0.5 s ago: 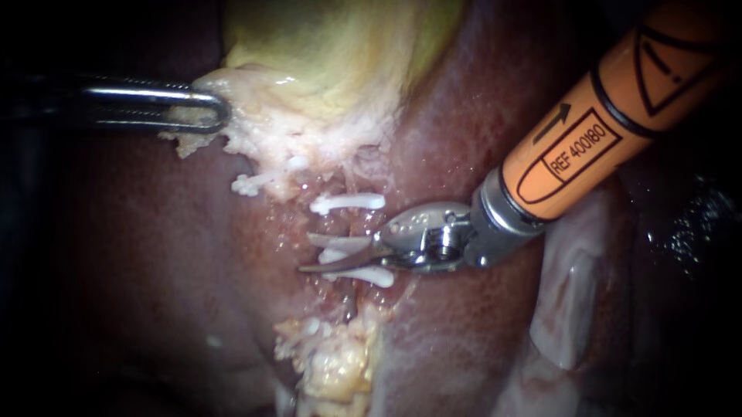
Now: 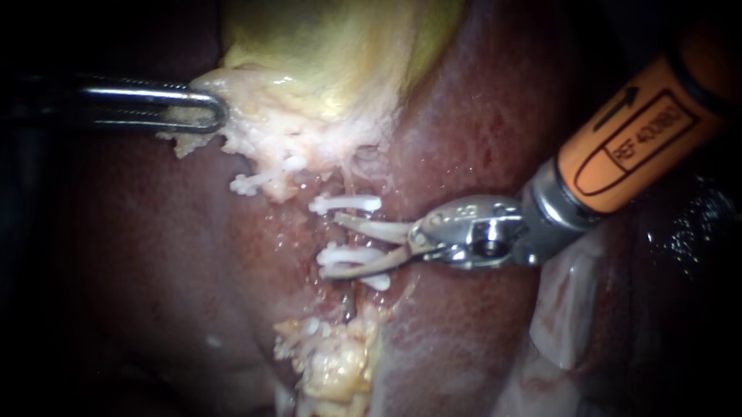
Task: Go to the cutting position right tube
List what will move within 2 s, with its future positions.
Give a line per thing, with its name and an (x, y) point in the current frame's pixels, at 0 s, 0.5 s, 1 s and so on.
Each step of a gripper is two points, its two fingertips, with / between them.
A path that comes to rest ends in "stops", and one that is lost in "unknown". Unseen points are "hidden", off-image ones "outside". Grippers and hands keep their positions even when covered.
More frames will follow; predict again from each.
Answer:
right gripper: (335, 217)/(323, 276) (372, 208)/(362, 259) (374, 208)/(365, 255) (341, 218)/(334, 267) (307, 227)/(303, 280)

